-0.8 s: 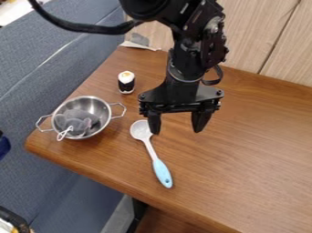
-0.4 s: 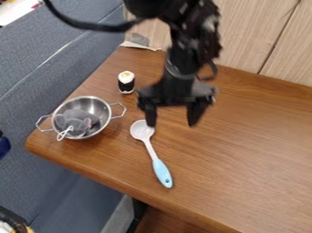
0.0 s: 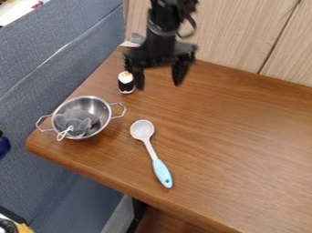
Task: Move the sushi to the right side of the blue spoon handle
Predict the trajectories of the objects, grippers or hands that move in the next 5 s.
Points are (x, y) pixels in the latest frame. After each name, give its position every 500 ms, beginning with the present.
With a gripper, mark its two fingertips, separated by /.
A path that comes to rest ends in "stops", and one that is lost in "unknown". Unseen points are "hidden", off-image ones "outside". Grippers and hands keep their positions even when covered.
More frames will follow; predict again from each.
black and white sushi roll: (126, 82) (126, 82) (127, 84) (129, 88) (132, 84) (138, 70) (167, 79) (195, 99) (194, 136) (194, 160) (190, 164)
black robot gripper: (139, 89)/(177, 85) (122, 81)/(154, 75) (112, 83)/(140, 75) (114, 95)/(139, 88) (121, 90)/(141, 84) (126, 77)/(146, 71) (154, 84)/(176, 80) (180, 102)/(206, 99) (179, 136)/(206, 138) (180, 159)/(206, 164) (171, 162)/(206, 171)

